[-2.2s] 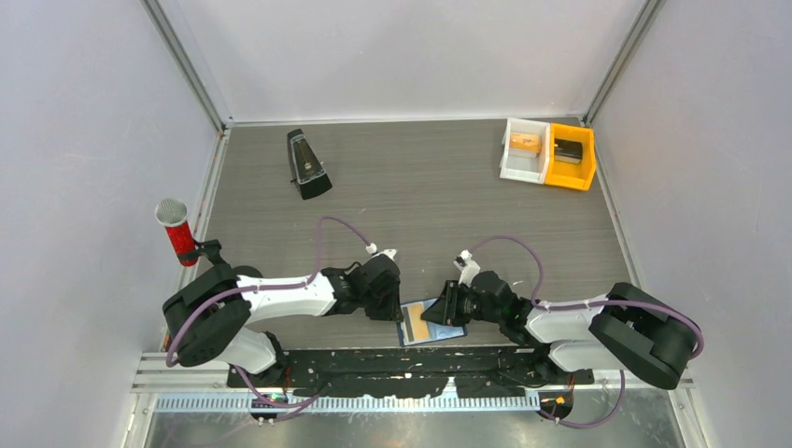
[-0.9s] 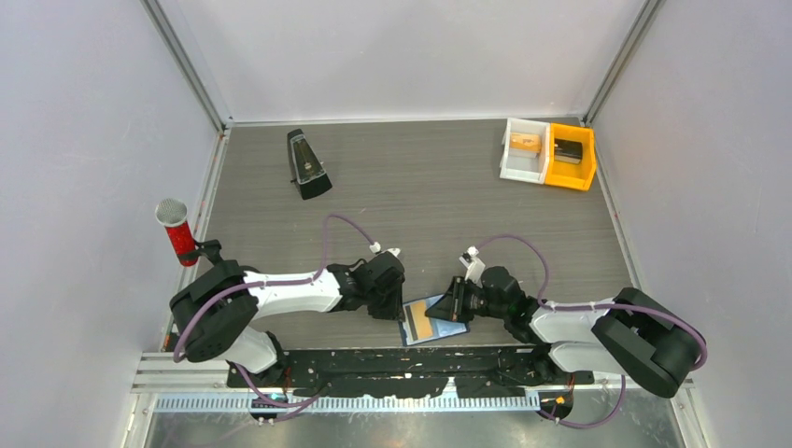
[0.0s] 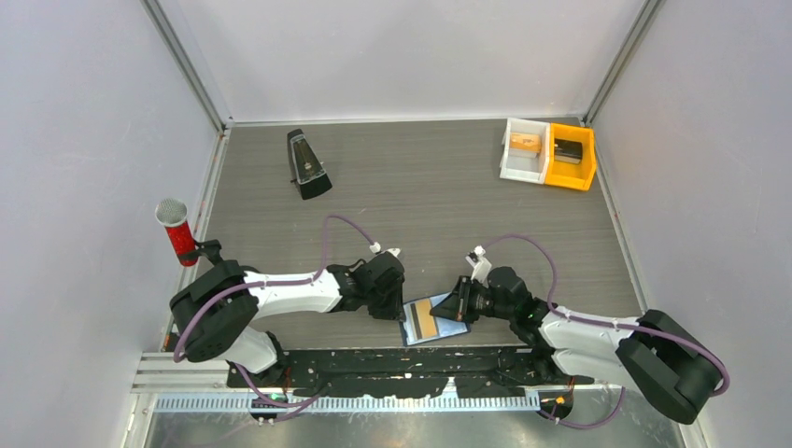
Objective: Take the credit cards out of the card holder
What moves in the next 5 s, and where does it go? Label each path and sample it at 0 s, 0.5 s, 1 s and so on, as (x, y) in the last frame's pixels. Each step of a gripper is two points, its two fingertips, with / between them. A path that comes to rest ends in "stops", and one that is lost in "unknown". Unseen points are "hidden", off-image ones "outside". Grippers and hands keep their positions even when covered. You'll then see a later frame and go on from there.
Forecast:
orange credit card: (423, 319) (425, 318) (426, 316) (432, 313) (440, 285) (438, 266) (429, 260) (429, 271) (428, 271) (424, 270) (420, 270)
robot's left gripper: (402, 318)/(404, 318) (402, 317)/(405, 317) (402, 317)/(405, 317) (404, 316)/(407, 316) (397, 304)/(402, 304) (386, 271)/(407, 268) (392, 255)/(411, 245) (400, 272)/(416, 260) (415, 269)/(418, 266) (412, 268)/(412, 268) (407, 267)/(408, 267)
robot's right gripper: (431, 311)/(432, 311) (425, 314)/(425, 314) (431, 314)/(431, 314) (438, 307)/(439, 307) (447, 278)/(447, 278) (449, 259)/(450, 259) (439, 266)/(439, 265) (430, 278)/(430, 277) (427, 280)/(427, 280) (430, 286)/(439, 274) (436, 257)/(447, 251)

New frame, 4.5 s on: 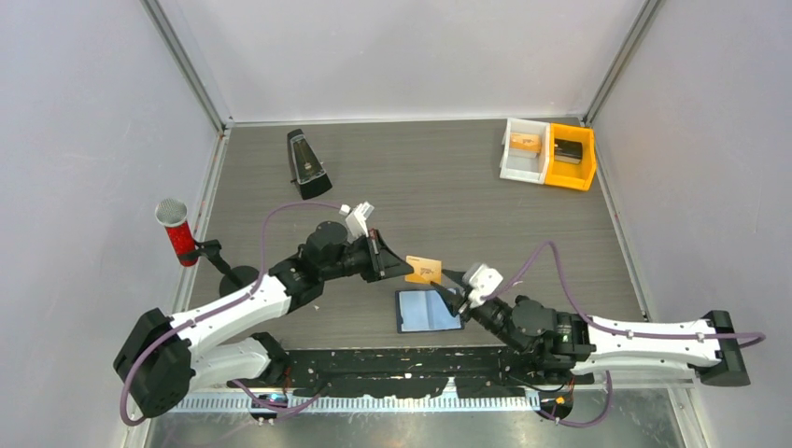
orange credit card: (423, 270) (420, 270) (411, 256) (410, 248) (433, 213) (512, 169) (530, 140) (529, 134) stops
robot's left gripper: (411, 268)/(412, 268) (407, 268)/(407, 268) (396, 257)/(397, 257) (395, 250)/(395, 250) (372, 258)/(393, 259) (337, 268)/(367, 279) (320, 280)/(353, 295) (309, 273)/(343, 290) stops
robot's right gripper: (431, 281)/(442, 269) (435, 259)/(446, 253) (423, 267)/(433, 263) (425, 255)/(425, 255) (448, 221)/(449, 221) (520, 176)/(521, 176) (540, 142)/(541, 142) (532, 139)/(533, 139) (529, 131)/(530, 131) stops

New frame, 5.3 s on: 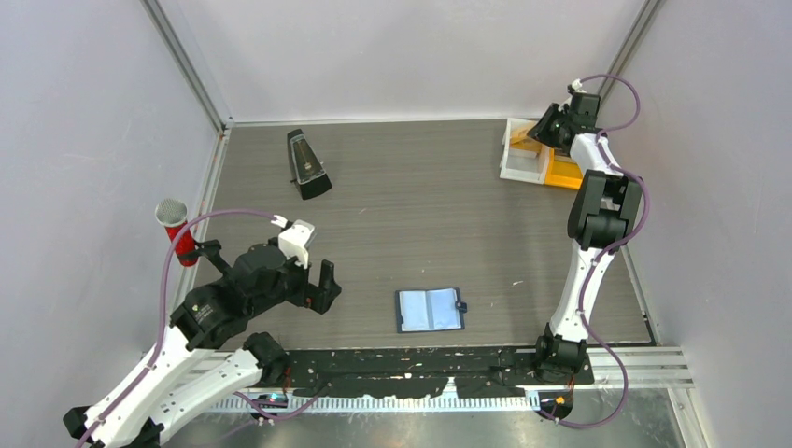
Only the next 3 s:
robot's right gripper: (528, 134)/(533, 137) (532, 137)/(538, 140) (528, 129)/(540, 135) (479, 167)/(512, 171) (490, 233)/(523, 225) (483, 272)/(509, 263) (481, 273)/(507, 262)

